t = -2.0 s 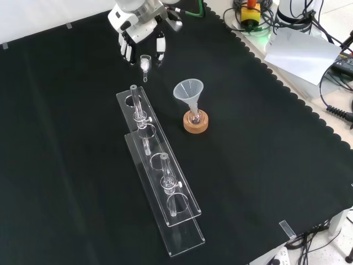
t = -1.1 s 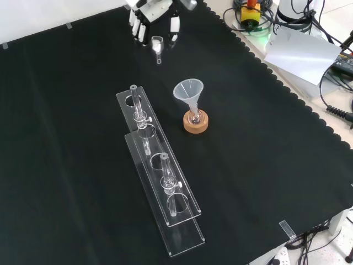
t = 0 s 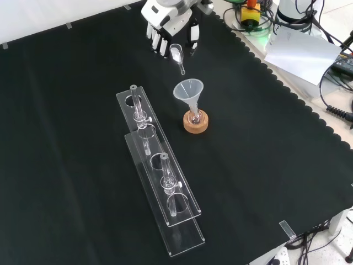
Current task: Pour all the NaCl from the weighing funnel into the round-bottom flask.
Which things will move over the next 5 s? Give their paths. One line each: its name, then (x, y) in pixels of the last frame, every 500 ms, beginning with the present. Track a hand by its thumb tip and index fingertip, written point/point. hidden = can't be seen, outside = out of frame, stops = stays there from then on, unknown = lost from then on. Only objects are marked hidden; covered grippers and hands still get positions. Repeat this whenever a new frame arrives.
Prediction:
glass weighing funnel: (178, 56) (177, 58) (176, 59) (177, 61) (178, 63) (177, 62) (178, 63) (179, 65) (180, 66) stops
five-fingered robot hand: (192, 54)/(166, 57) (191, 55)/(165, 59) (191, 57)/(165, 60) (191, 59)/(165, 63) (192, 61)/(167, 66) (192, 60)/(166, 65) (192, 60)/(167, 67) (192, 61)/(168, 68) (192, 62)/(168, 69) stops

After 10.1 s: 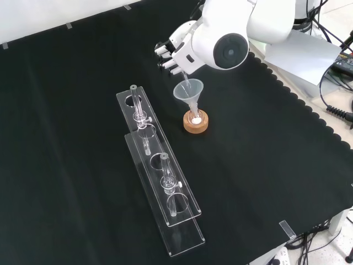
glass weighing funnel: (185, 71) (186, 71) (187, 72) (188, 73) (189, 74) (187, 72) (186, 71) (185, 70) (182, 68) (178, 68) (174, 66)
five-fingered robot hand: (192, 62)/(170, 75) (193, 62)/(171, 76) (194, 63)/(173, 77) (196, 64)/(174, 79) (196, 65)/(175, 79) (195, 63)/(173, 77) (195, 62)/(172, 75) (194, 61)/(171, 73) (192, 60)/(168, 71) (189, 61)/(165, 70) (186, 60)/(161, 68)

